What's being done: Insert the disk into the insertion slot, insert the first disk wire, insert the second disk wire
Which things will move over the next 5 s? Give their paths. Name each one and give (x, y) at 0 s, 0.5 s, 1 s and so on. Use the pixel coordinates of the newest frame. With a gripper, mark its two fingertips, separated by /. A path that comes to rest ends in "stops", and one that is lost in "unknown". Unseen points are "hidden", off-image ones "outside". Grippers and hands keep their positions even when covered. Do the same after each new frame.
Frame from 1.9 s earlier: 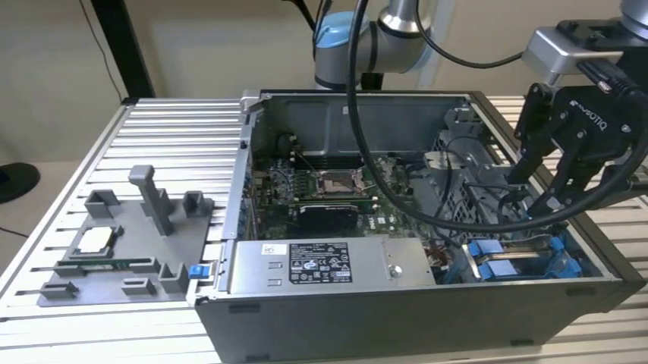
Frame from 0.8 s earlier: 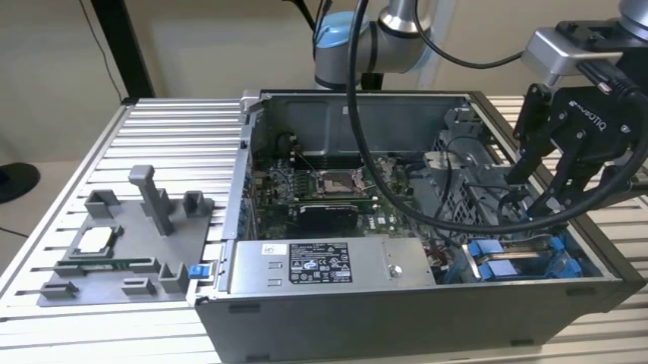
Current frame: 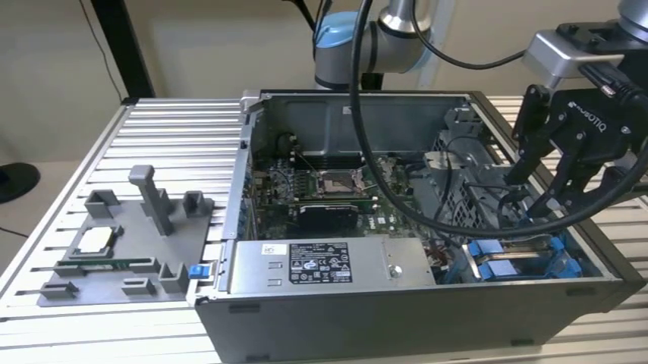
gripper: (510, 159)/(554, 221) (510, 159)/(554, 221) (510, 160)/(554, 221) (510, 160)/(554, 221) (509, 161)/(553, 222) (508, 161)/(552, 222) (506, 158)/(547, 220) (504, 154)/(542, 216) (503, 150)/(539, 212) (502, 147)/(537, 209) (502, 144)/(536, 207)

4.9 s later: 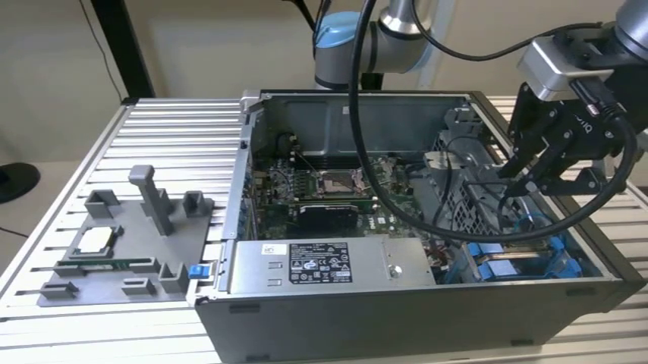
gripper: (502, 144)/(536, 207) (504, 144)/(538, 208) (507, 146)/(542, 211) (509, 147)/(543, 212) (509, 148)/(544, 213) (510, 148)/(545, 213) (510, 149)/(545, 214) (508, 150)/(543, 215) (516, 188)/(516, 188) stops

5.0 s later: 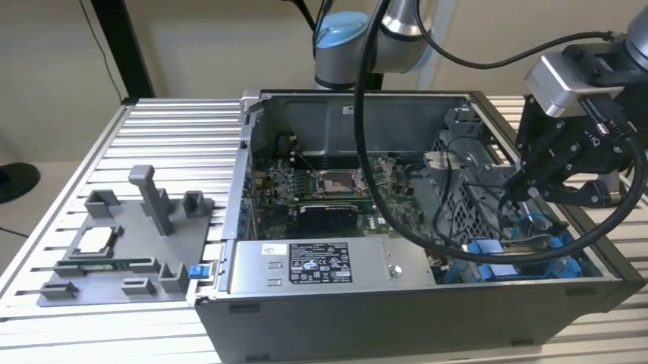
black disk cable connector: (516, 191) (518, 194) (521, 199) (524, 205) (528, 211) (531, 216) (533, 218) (534, 219) (535, 222) stops
gripper: (516, 190)/(516, 190) (519, 193)/(519, 193) (523, 199)/(523, 199) (527, 204)/(527, 204) (530, 210)/(530, 210) (533, 215)/(533, 215) (535, 219)/(535, 219) (535, 220)/(535, 220) (540, 226)/(540, 226) stops

